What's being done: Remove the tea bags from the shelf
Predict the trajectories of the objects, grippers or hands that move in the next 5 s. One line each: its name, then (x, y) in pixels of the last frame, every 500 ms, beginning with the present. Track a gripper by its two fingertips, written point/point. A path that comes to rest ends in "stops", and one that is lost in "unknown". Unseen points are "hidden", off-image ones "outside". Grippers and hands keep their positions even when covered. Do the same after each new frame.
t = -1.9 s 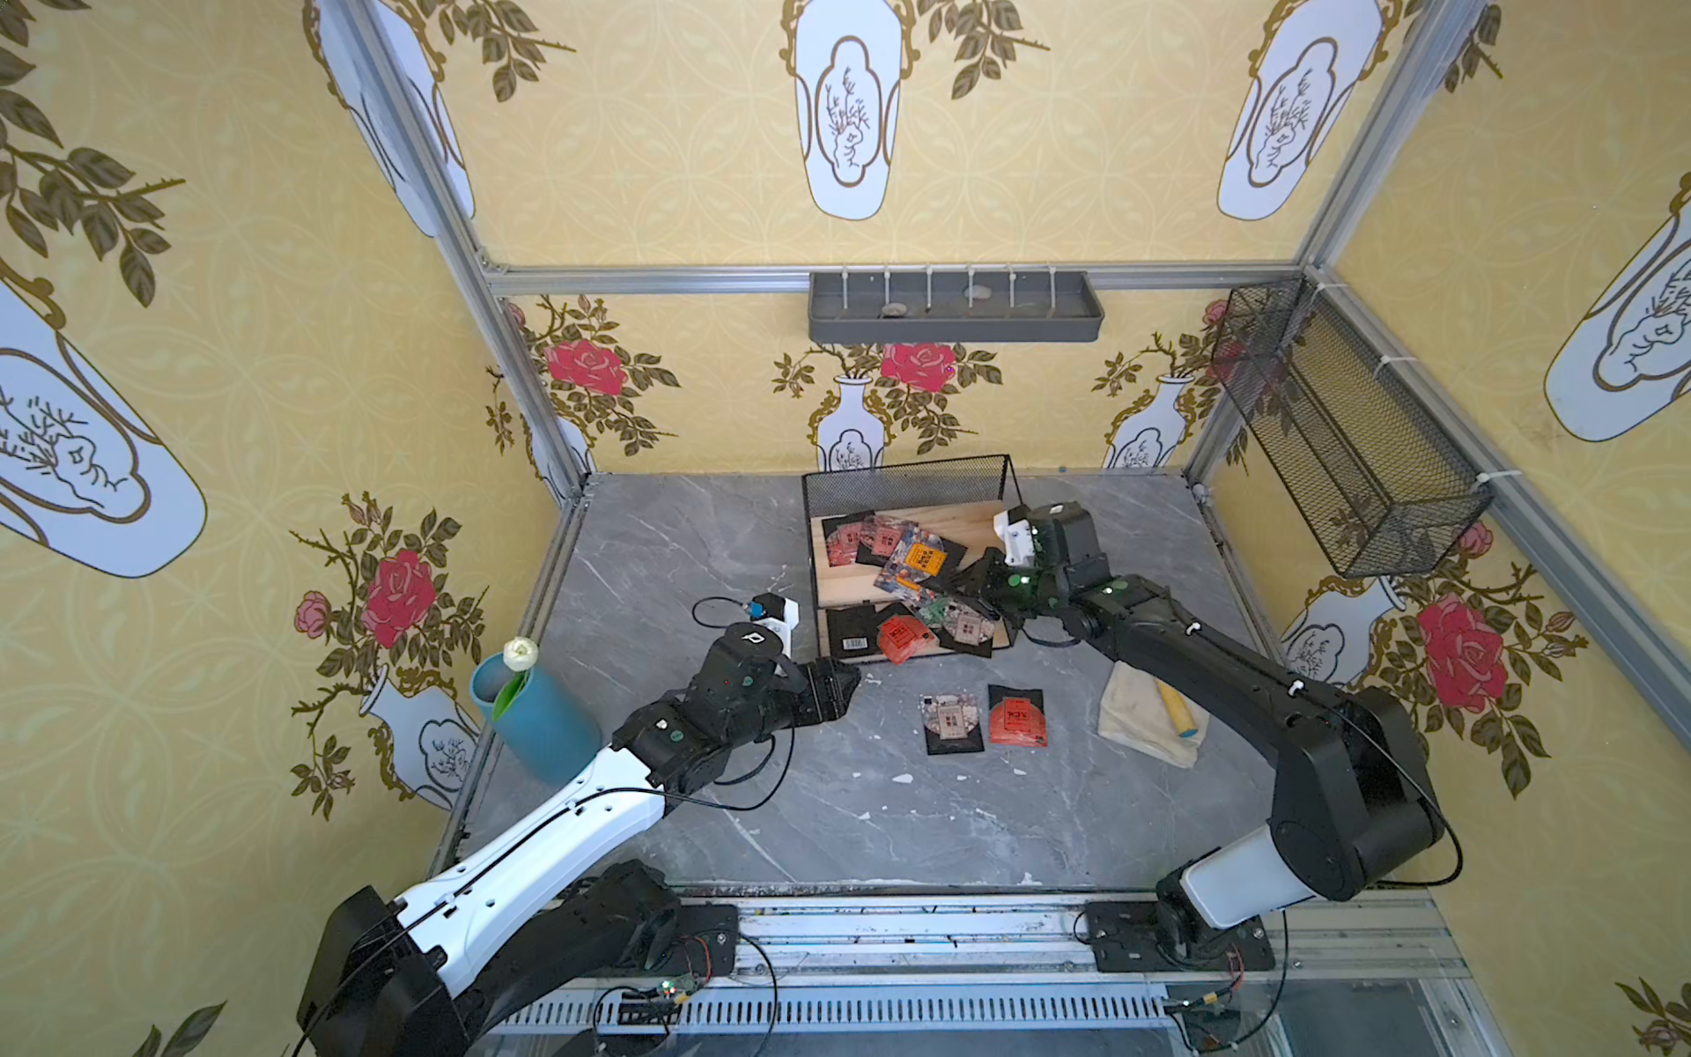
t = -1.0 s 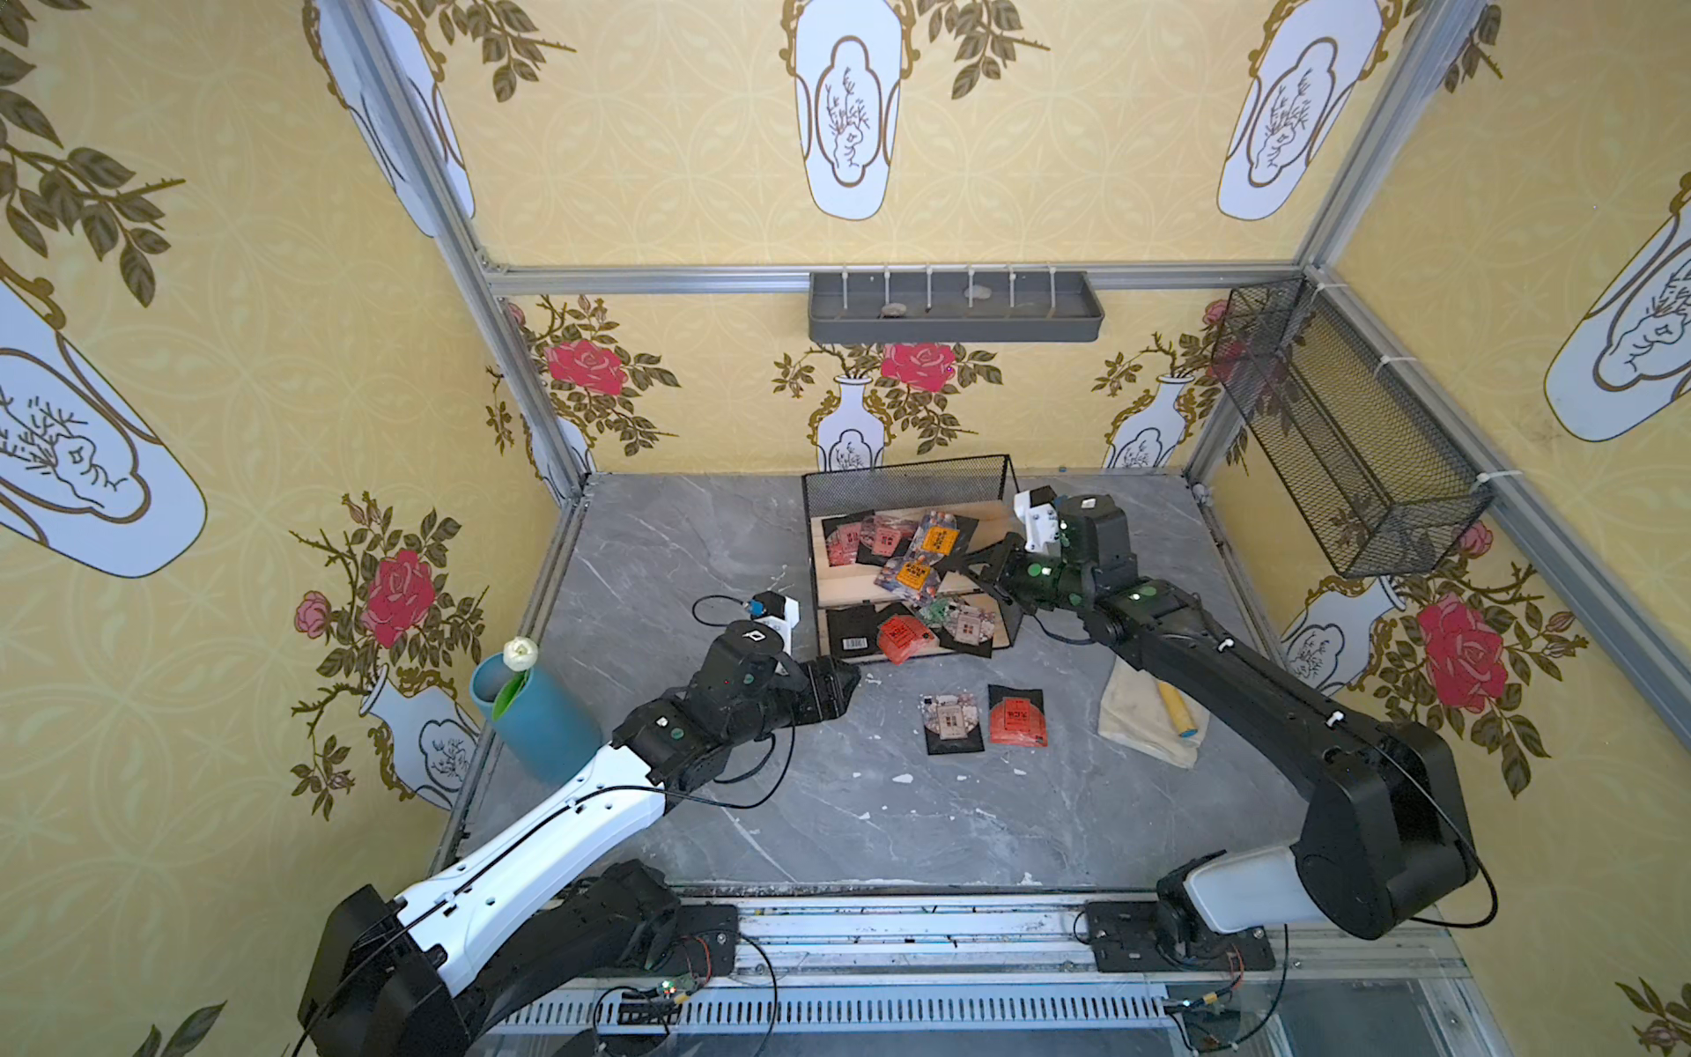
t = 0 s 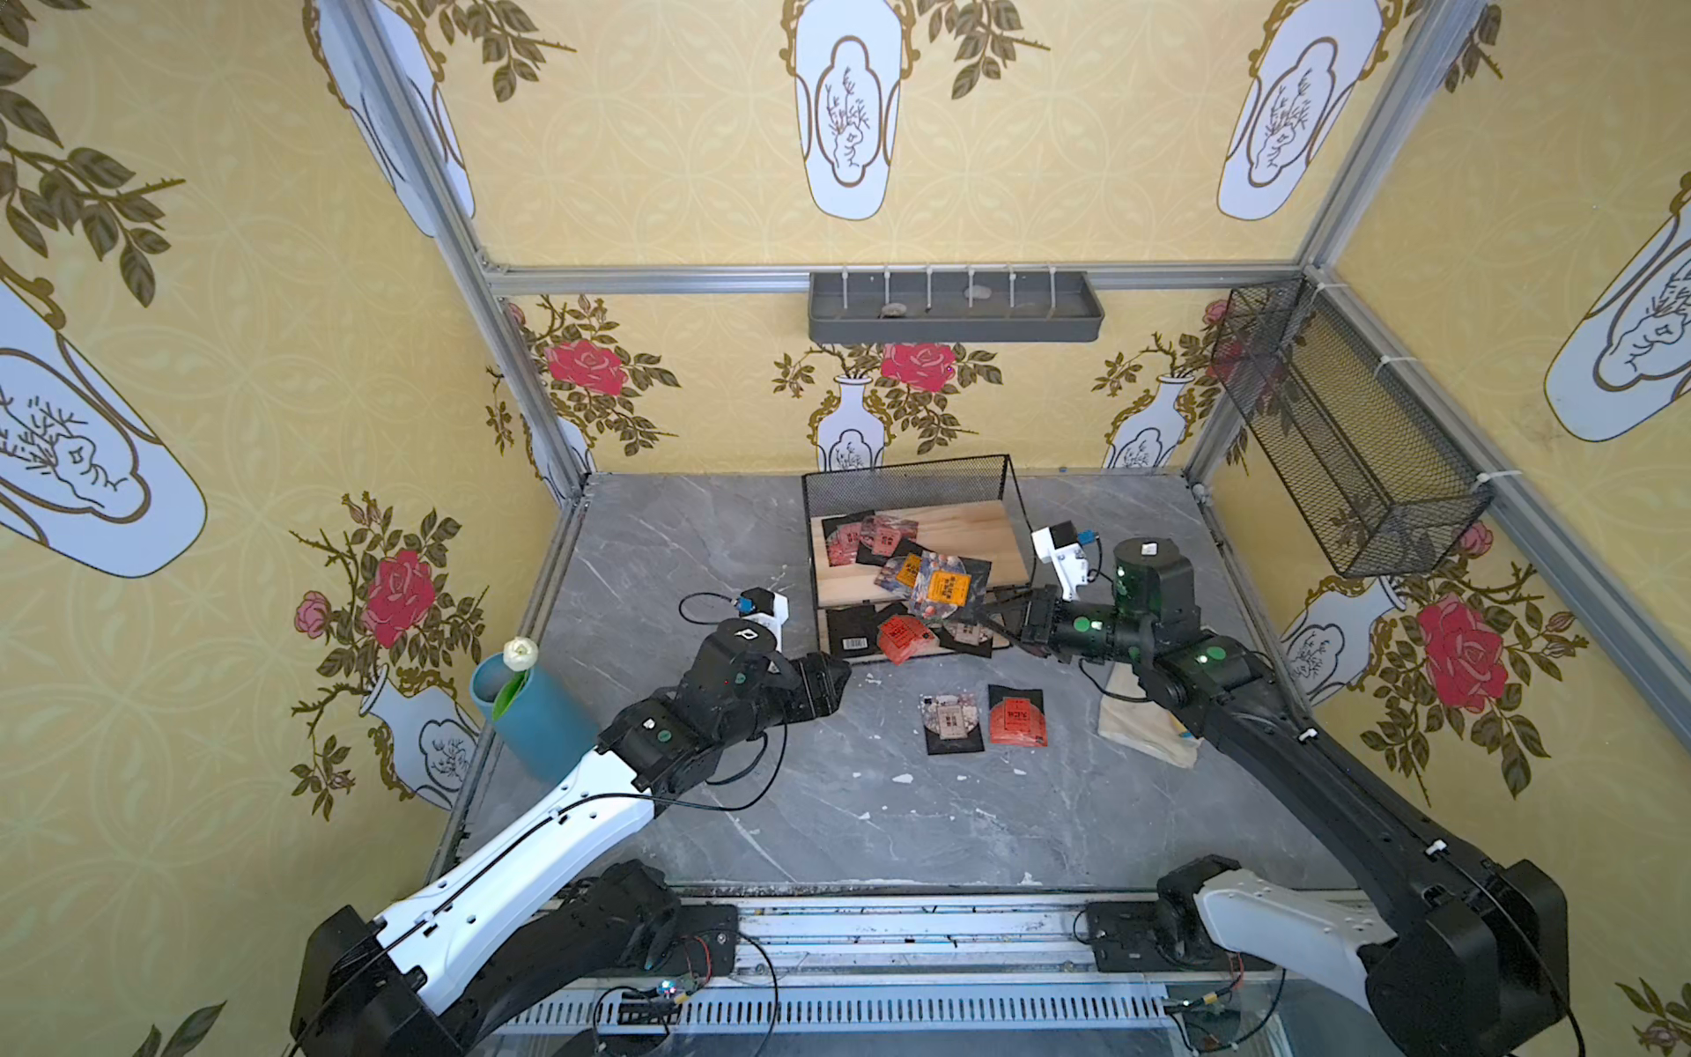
orange-label tea bag: (951, 584) (922, 692) (906, 716) (898, 719) (888, 721) stops
robot's right gripper: (975, 614)/(975, 614) (954, 710)/(955, 710) (933, 733)/(934, 734) (922, 733)/(923, 733) (915, 736)/(915, 737) (909, 729)/(916, 733) (913, 726)/(924, 732) (916, 681)/(947, 689) (920, 634)/(949, 656) (914, 603)/(939, 631) (912, 591)/(931, 616)

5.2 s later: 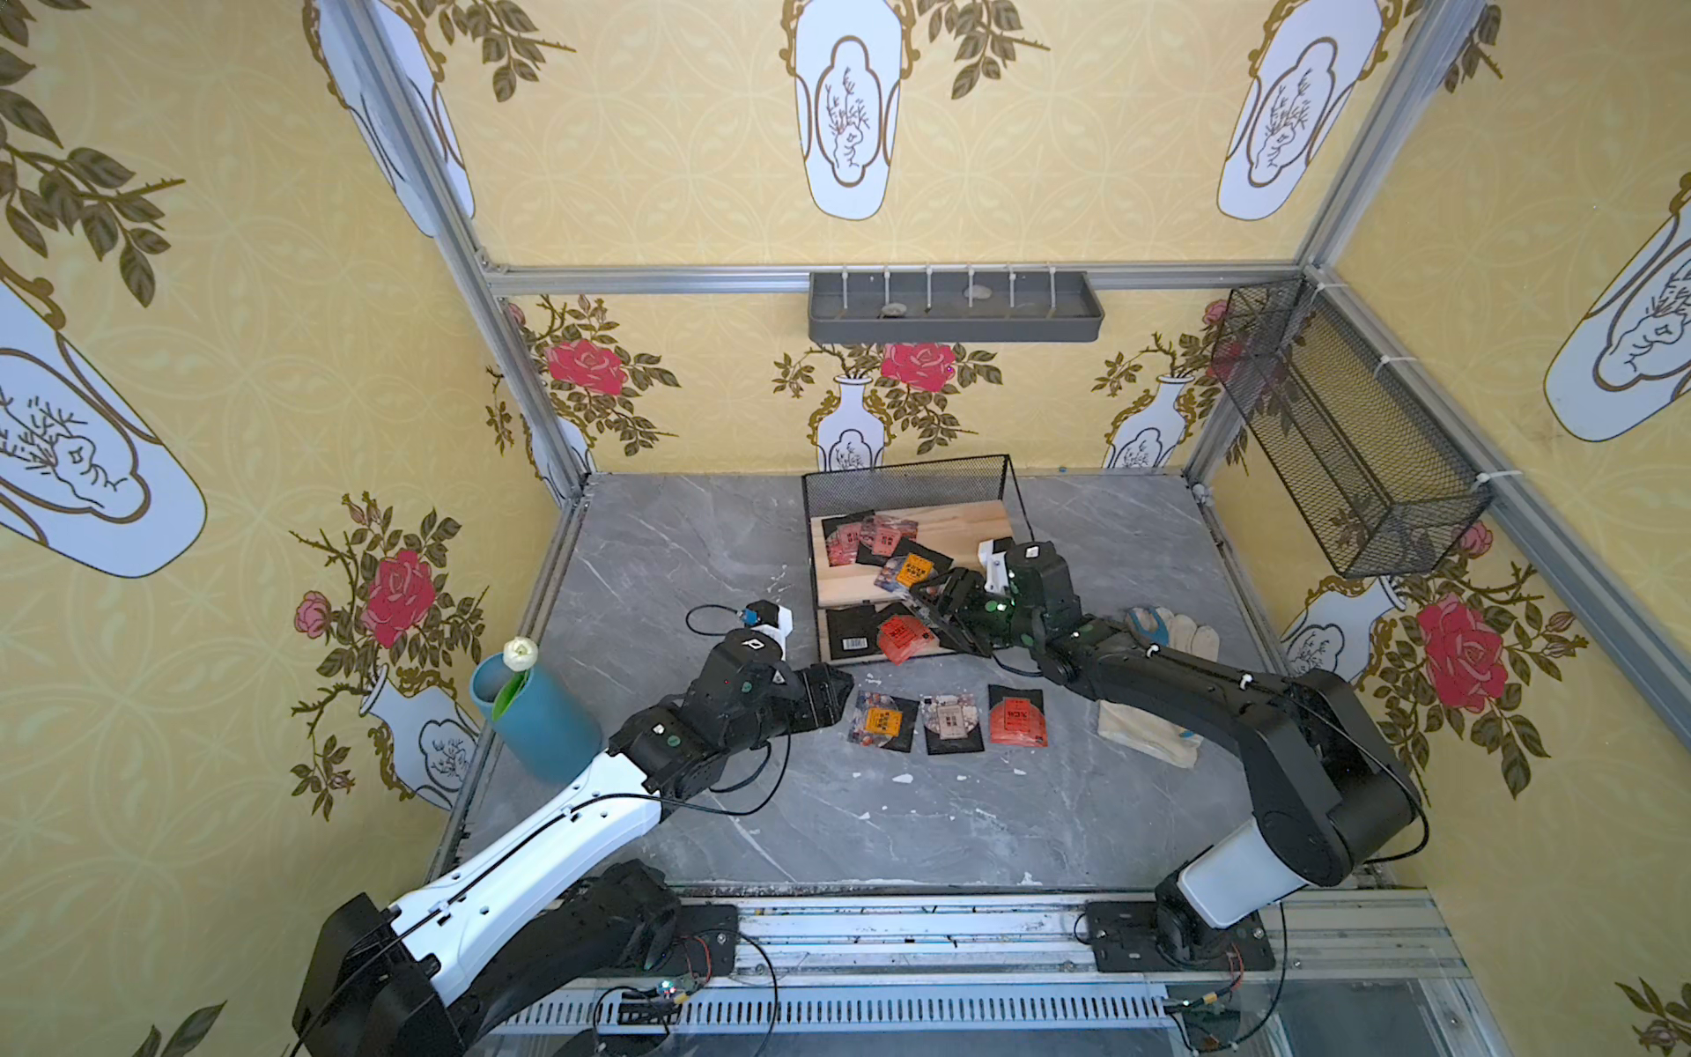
orange-label tea bag: (914, 571) (914, 571) (916, 577) (922, 581) (925, 584) (923, 589) (919, 600) (890, 652) (856, 721) (832, 730) (822, 731)
robot's left gripper: (808, 689)/(851, 681) (807, 690)/(851, 681) (808, 691)/(852, 683) (809, 691)/(852, 682) (809, 690)/(852, 682) (808, 686)/(852, 677) (793, 685)/(837, 675) (783, 692)/(827, 679) stops
robot's right gripper: (912, 589)/(929, 612) (913, 589)/(924, 604) (921, 599)/(924, 604) (931, 600)/(932, 601) (933, 605)/(933, 606) (933, 601)/(934, 601) (928, 614)/(929, 615) (908, 671)/(908, 672) (871, 732)/(872, 732) (847, 739)/(848, 739) (835, 737)/(836, 737)

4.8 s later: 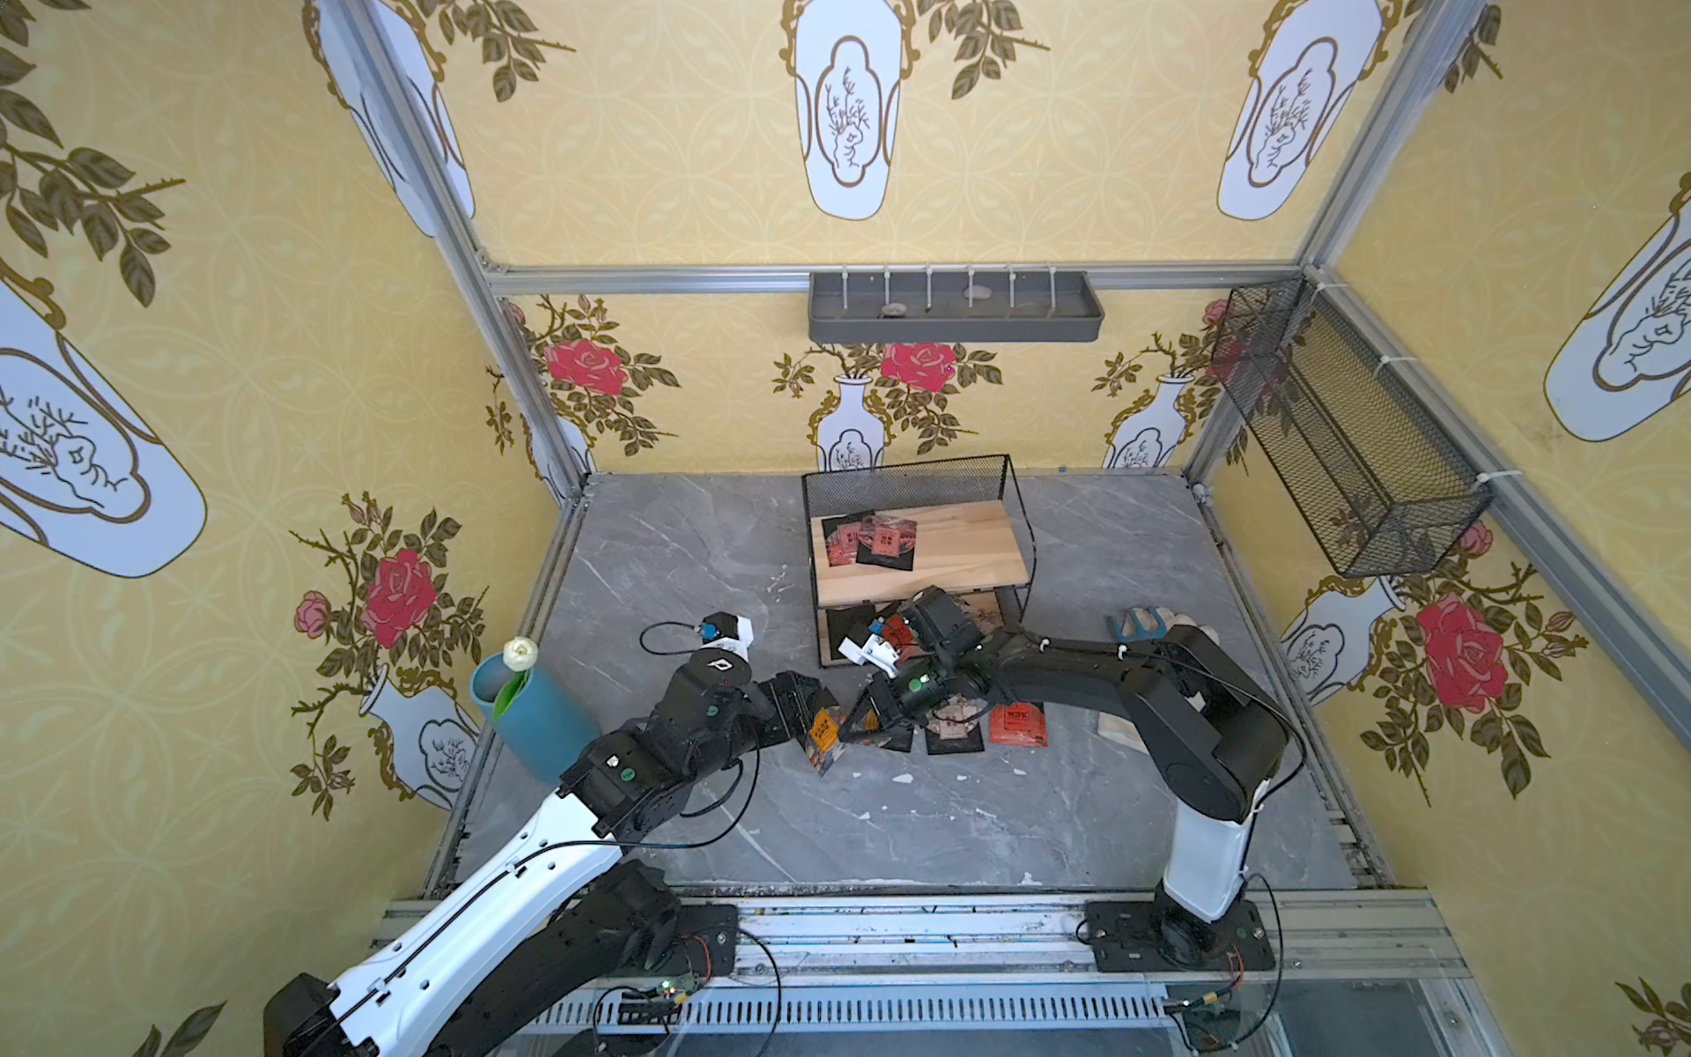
robot's right gripper: (839, 738)/(840, 738) (830, 731)/(831, 731) (831, 721)/(832, 722) (827, 717)/(836, 720) (819, 720)/(835, 723) (814, 727)/(835, 726) (817, 736)/(841, 730) (820, 741)/(844, 732) (847, 724)/(870, 716) (882, 683)/(904, 678) (893, 618)/(921, 613)

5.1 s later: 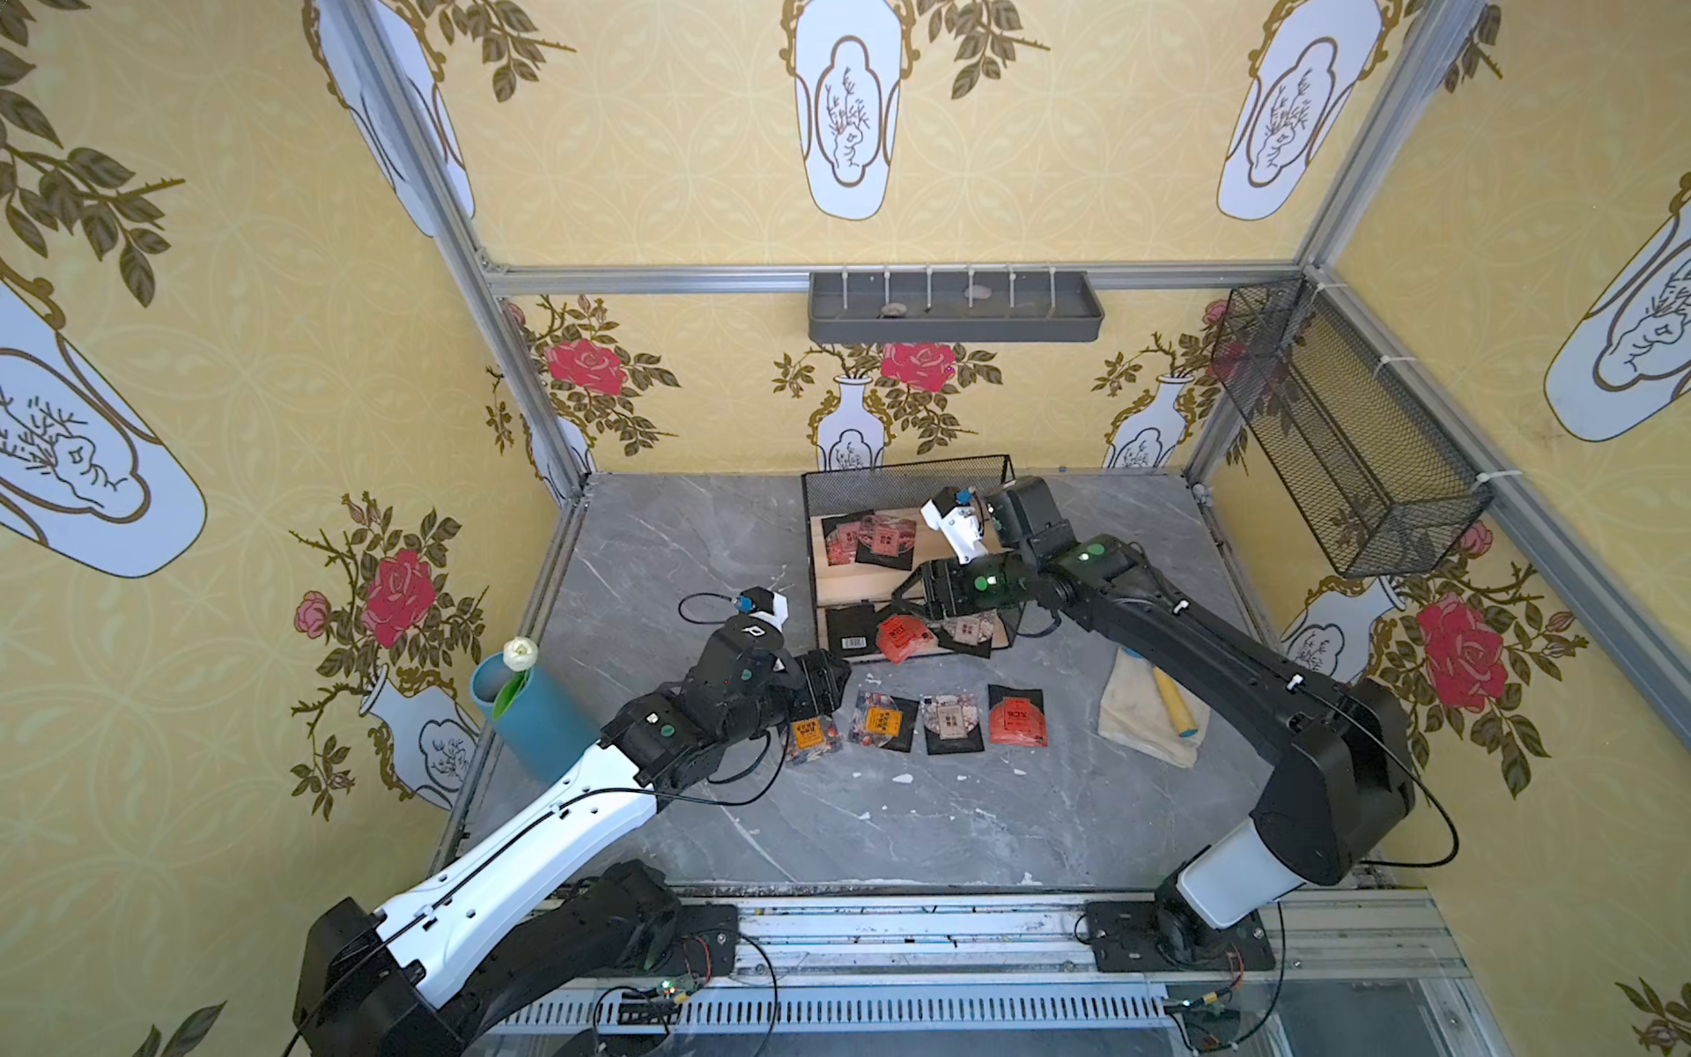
robot's right gripper: (893, 600)/(924, 595) (879, 554)/(920, 543) (868, 539)/(909, 525) (866, 536)/(907, 519) (861, 542)/(899, 524) (859, 566)/(895, 548) (860, 572)/(895, 553) (862, 552)/(900, 539) stops

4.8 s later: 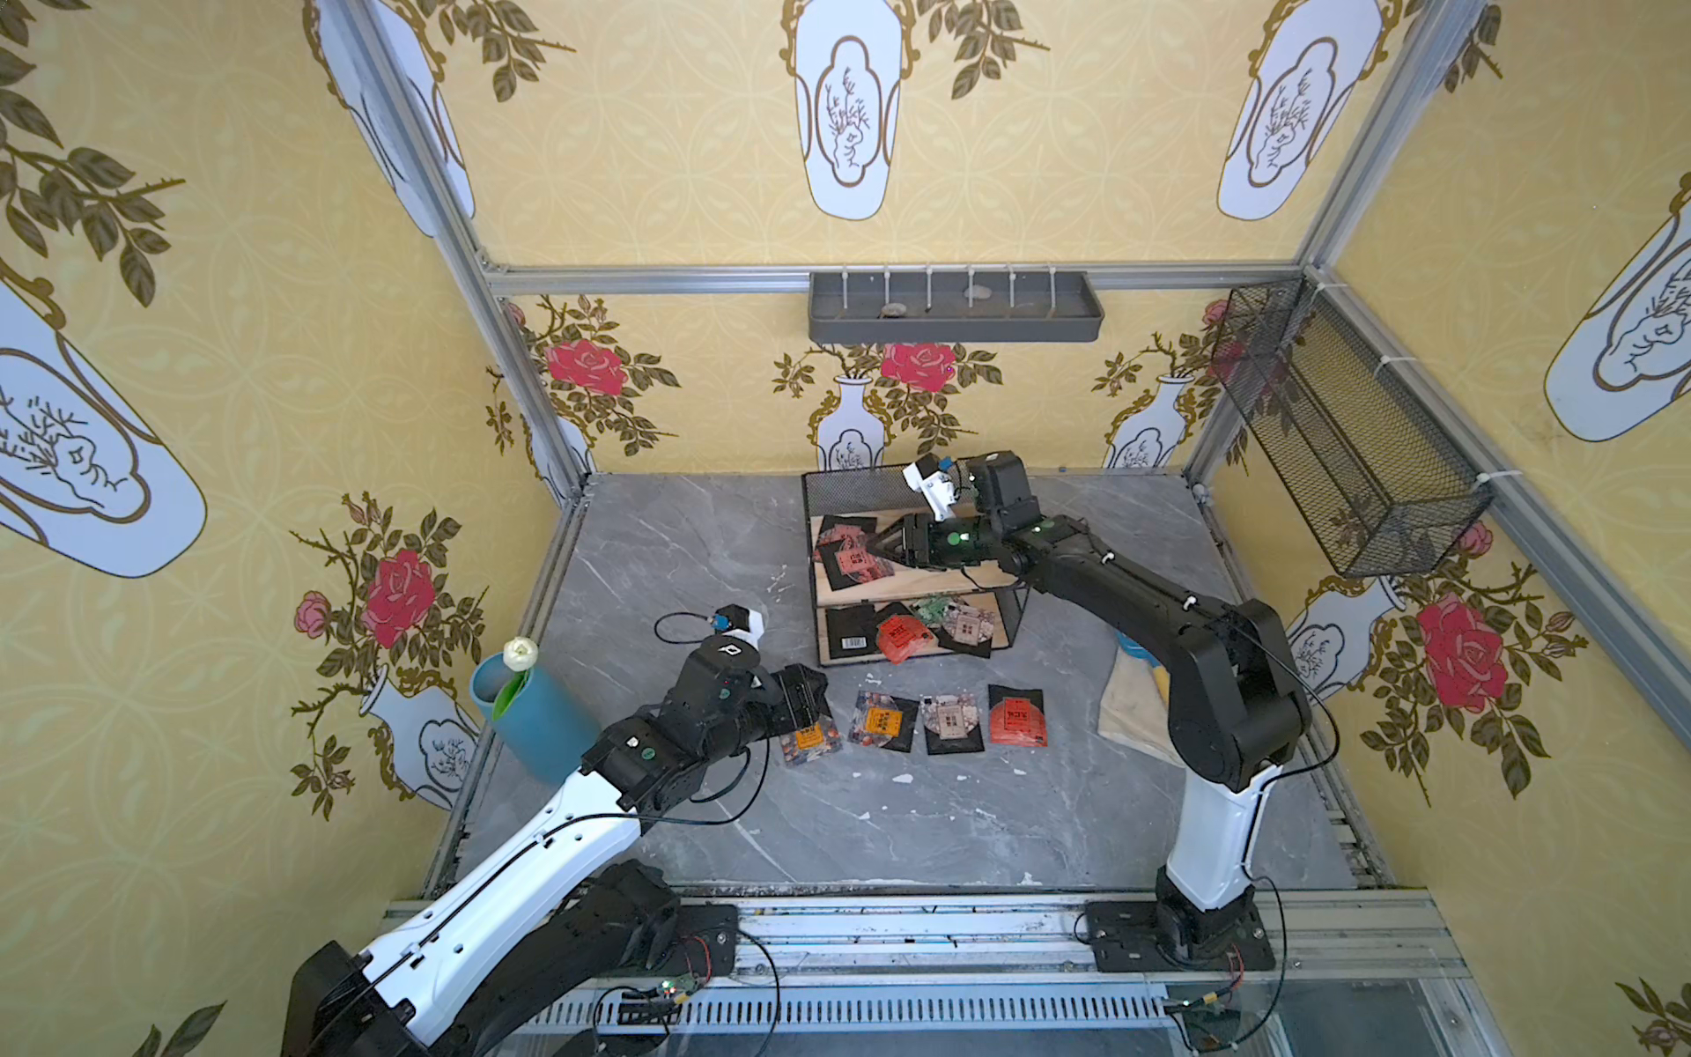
robot's left gripper: (780, 692)/(824, 680) (778, 691)/(823, 679) (741, 694)/(784, 674) (736, 667)/(778, 644) (729, 627)/(768, 598) (759, 580)/(790, 550) (790, 576)/(818, 547) (810, 583)/(834, 555) (811, 582)/(831, 560) (812, 578)/(822, 567) (805, 579)/(811, 572)
robot's right gripper: (868, 546)/(885, 549) (874, 547)/(897, 550) (865, 548)/(886, 549) (858, 554)/(876, 555) (869, 552)/(892, 554) (887, 565)/(910, 565) stops

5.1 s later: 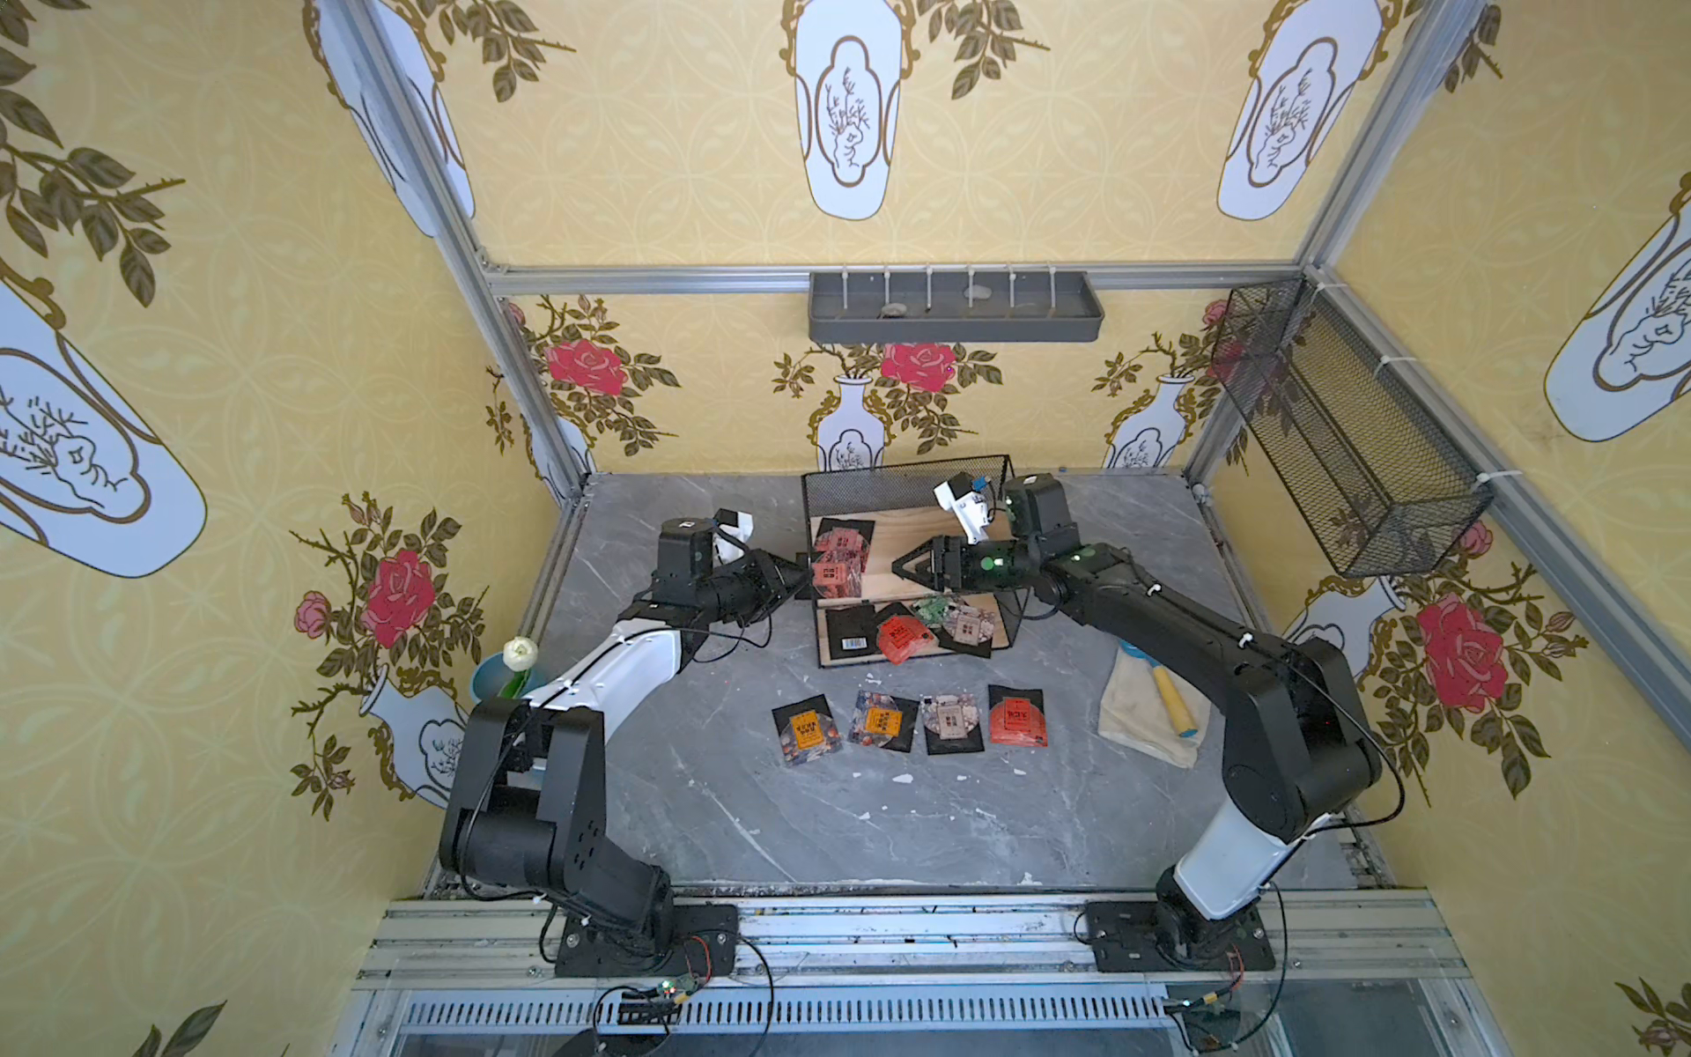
red and black tea bag: (832, 573) (814, 576) (773, 596) (746, 654) (735, 714) (737, 731) stops
robot's left gripper: (805, 577)/(810, 572) (794, 571)/(794, 571) (756, 589)/(756, 589) (727, 656)/(727, 656) (715, 719)/(715, 719) (709, 740)/(713, 736) (693, 741)/(711, 722) (705, 717)/(732, 694) (730, 682)/(763, 658) (751, 623)/(789, 594) (766, 589)/(797, 560)
robot's right gripper: (894, 567)/(916, 570) (894, 566)/(915, 568) (897, 561)/(918, 562) (903, 564)/(924, 564) (907, 572)/(928, 572) (908, 574)/(929, 574) (910, 573)/(931, 574) (911, 573)/(933, 573) (917, 575)/(942, 575) stops

